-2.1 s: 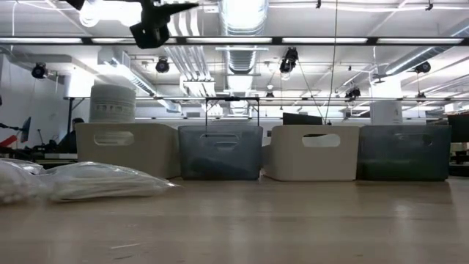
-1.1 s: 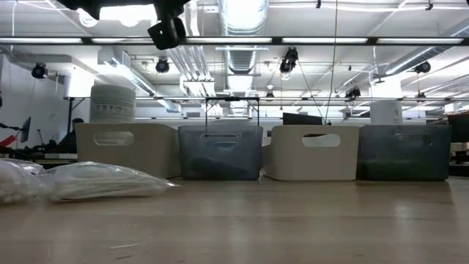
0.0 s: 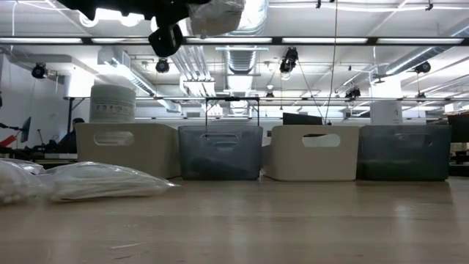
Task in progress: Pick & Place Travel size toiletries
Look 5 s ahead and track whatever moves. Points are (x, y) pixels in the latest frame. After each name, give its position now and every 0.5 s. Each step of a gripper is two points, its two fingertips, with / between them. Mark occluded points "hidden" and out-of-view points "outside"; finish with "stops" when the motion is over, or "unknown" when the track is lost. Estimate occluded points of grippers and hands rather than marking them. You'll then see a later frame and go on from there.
clear bag of cotton swabs: (216, 16) (277, 74) (293, 119) (302, 147) hidden hidden hidden hidden hidden hidden hidden
clear bag of cotton swabs: (16, 172) (16, 172) (16, 172) (16, 172) (16, 172) (16, 172) (14, 172) (12, 171) (38, 131) (107, 32) (243, 64)
robot's left gripper: (210, 4)/(210, 0) (268, 58)/(268, 56) (289, 115)/(291, 114) (276, 133)/(283, 131) (252, 94)/(258, 88) (121, 98)/(114, 80) (10, 161)/outside outside outside (111, 11)/(110, 11) (226, 47)/(226, 47)
robot's right gripper: outside/(328, 1) outside outside/(372, 3) outside/(373, 7) outside/(371, 11) outside/(349, 17) (287, 7)/(332, 30) (282, 12)/(326, 34) (281, 11)/(328, 35) outside/(313, 9) outside

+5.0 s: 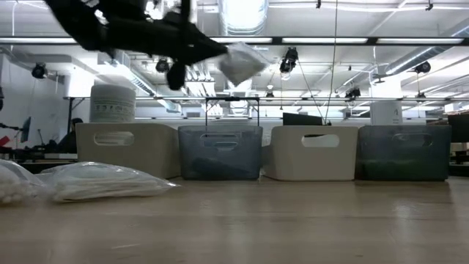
clear bag of cotton swabs: (243, 64) (299, 114) (306, 145) (304, 153) stops
clear bag of cotton swabs: (9, 183) (9, 183) (9, 183) (9, 183) (9, 183) (9, 183) (10, 178) (30, 177) (37, 178) stops
clear bag of cotton swabs: (106, 181) (106, 181) (106, 181) (106, 181) (106, 181) (106, 181) (107, 181) (137, 181) (147, 181) stops
robot's left gripper: (226, 47)/(226, 47) (281, 96)/(281, 96) (283, 131)/(286, 130) (260, 113)/(272, 106) (93, 95)/(56, 74) outside outside (66, 133)/(32, 165) (2, 140)/(6, 124) outside/(25, 162) (33, 191)/(55, 166)
robot's right gripper: outside outside outside outside outside outside outside/(341, 5) outside/(343, 5) outside/(343, 6) outside/(340, 7) outside/(342, 12)

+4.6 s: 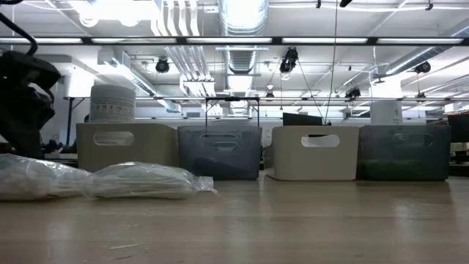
clear bag of cotton swabs: (37, 178) (35, 179) (69, 130) (186, 75) (280, 102) (295, 132) (290, 137) stops
clear bag of cotton swabs: (147, 181) (148, 181) (176, 165) (183, 180) (183, 180) (183, 180) (183, 180) (183, 180) (183, 180) (200, 185) (203, 186)
robot's left gripper: (9, 186)/(36, 162) (35, 191)/(54, 167) (66, 129)/(67, 128) (194, 39)/(194, 38) (286, 75)/(287, 74) (299, 121)/(302, 119) (274, 95)/(284, 87) (188, 81)/(166, 62) (171, 142)/(146, 147) (178, 159)/(153, 152) (174, 132)/(151, 130)
robot's right gripper: outside/(340, 7) outside/(342, 12) outside/(341, 10) outside outside outside outside outside outside outside outside

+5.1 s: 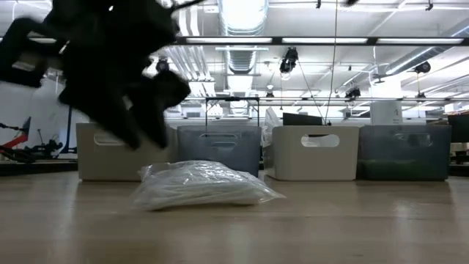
clear bag of cotton swabs: (289, 137) (289, 137) (289, 137) (289, 137) (289, 137) (289, 137) (289, 137) (289, 137) (289, 144) (289, 149) (289, 148)
clear bag of cotton swabs: (203, 186) (202, 187) (192, 188) (182, 189) (174, 185) (167, 180) (270, 69) (291, 104) (305, 139) (317, 148) (318, 143)
robot's left gripper: (166, 146)/(141, 146) (138, 183)/(103, 182) (128, 167)/(83, 163) (124, 177)/(80, 176) (124, 200)/(81, 203) (139, 140)/(107, 136) (157, 9)/outside outside outside (162, 2)/outside (162, 3)/outside
robot's right gripper: outside/(342, 1) (223, 81)/(322, 140) (216, 144)/(297, 197) (192, 163)/(260, 204) (184, 170)/(221, 194) (205, 169)/(206, 170) (271, 32)/(272, 33) (303, 98)/(304, 98) (306, 134)/(307, 134) (315, 140)/(318, 140) (307, 136)/(323, 137)

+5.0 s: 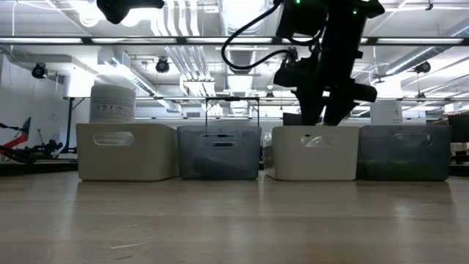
clear bag of cotton swabs: (318, 144) (321, 127) (319, 135) (318, 145) stops
robot's left gripper: (162, 3)/outside (162, 3)/outside (162, 3)/outside (162, 3)/outside (162, 4)/outside (162, 4)/outside (162, 4)/outside (162, 4)/outside (163, 5)/outside outside outside
robot's right gripper: (308, 136)/(322, 137) (293, 109)/(314, 111) (298, 132)/(318, 136) (307, 127)/(326, 129) (276, 123)/(294, 124) (298, 144)/(309, 141) (261, 115)/(274, 119) (284, 144)/(294, 141) (291, 151)/(302, 147) (278, 98)/(295, 101) outside

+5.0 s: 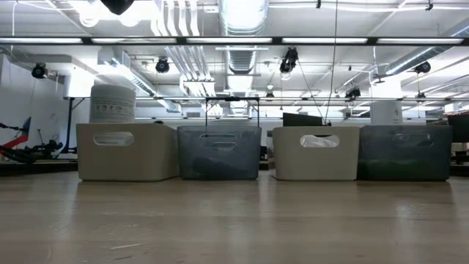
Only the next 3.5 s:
robot's left gripper: outside outside (117, 8)/outside (121, 47)/(114, 32) (121, 81)/(115, 69) stops
robot's right gripper: outside outside outside/(326, 6) outside/(361, 41) (366, 46)/(355, 77) (374, 41)/(359, 71) (371, 51)/(358, 81) (374, 51)/(360, 81)

